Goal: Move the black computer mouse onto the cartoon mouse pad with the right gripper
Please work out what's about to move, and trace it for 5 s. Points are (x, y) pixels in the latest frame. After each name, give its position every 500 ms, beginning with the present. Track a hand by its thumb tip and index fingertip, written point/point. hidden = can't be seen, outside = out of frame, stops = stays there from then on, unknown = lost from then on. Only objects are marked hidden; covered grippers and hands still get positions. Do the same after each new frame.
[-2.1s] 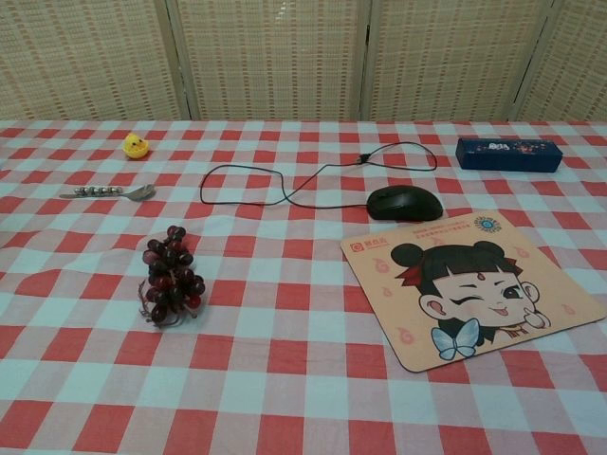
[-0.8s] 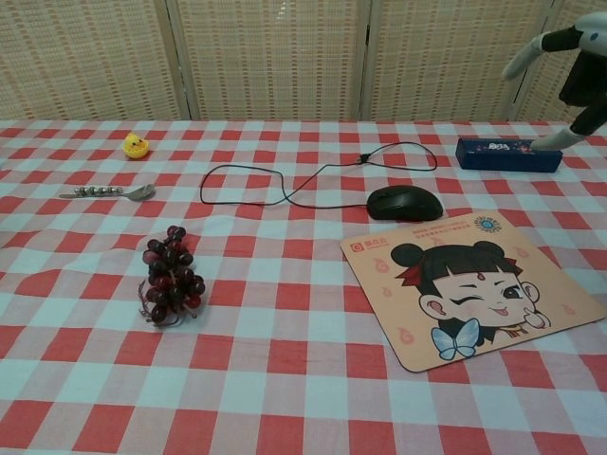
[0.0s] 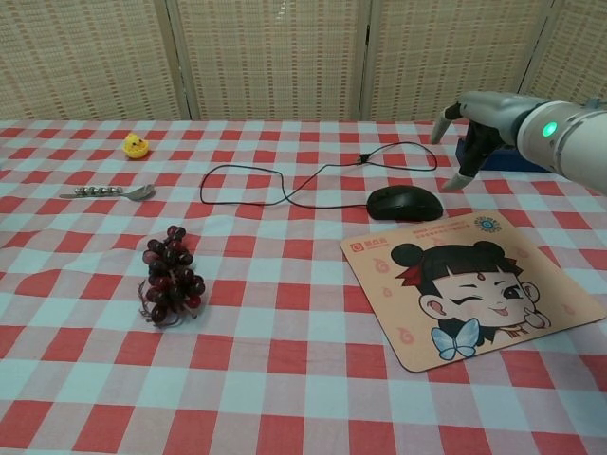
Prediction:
black wired computer mouse: (405, 204) (405, 204) (405, 204) (405, 204) (405, 204) (405, 197) (417, 196) (445, 215) (459, 232) (458, 249) (457, 256)
five-fingered robot hand: (445, 189)/(433, 141) (430, 205)/(420, 164) (413, 212)/(406, 175) (403, 211)/(401, 180) (402, 215)/(402, 185) (402, 210)/(401, 180) (416, 210)/(410, 177) (450, 231)/(439, 194) (466, 249)/(452, 211) (466, 265)/(447, 225) (475, 264)/(446, 215)

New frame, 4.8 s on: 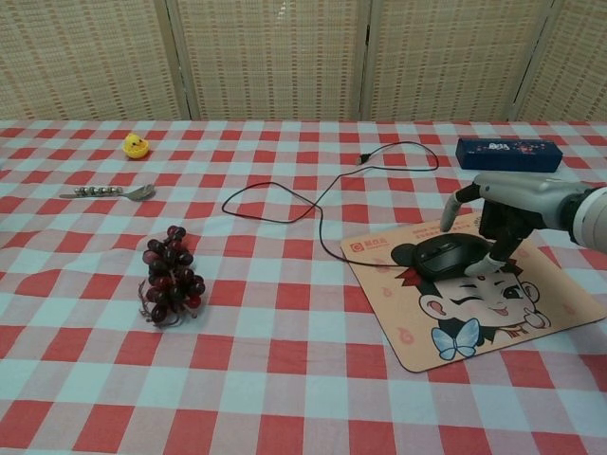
black wired computer mouse: (457, 256) (457, 256) (457, 256) (457, 256) (458, 258) (456, 271) (449, 285) (444, 293) stops
five-fingered robot hand: (468, 272)/(444, 229) (486, 253)/(450, 194) (525, 203)/(479, 214) (512, 216)/(471, 227) (516, 228)/(475, 239) (524, 248)/(480, 256) (525, 263)/(477, 271) (531, 256)/(476, 268) (504, 244)/(449, 263) (464, 253)/(413, 275) (453, 264)/(406, 285)

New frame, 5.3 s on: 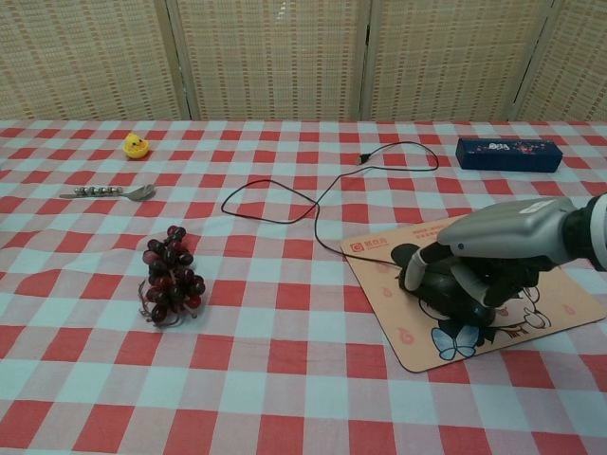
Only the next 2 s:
black wired computer mouse: (449, 293) (469, 282) (479, 277) stops
five-fingered robot hand: (455, 267)/(411, 288) (478, 252)/(432, 273) (502, 234)/(453, 253) (550, 204)/(492, 222) (593, 180)/(533, 196)

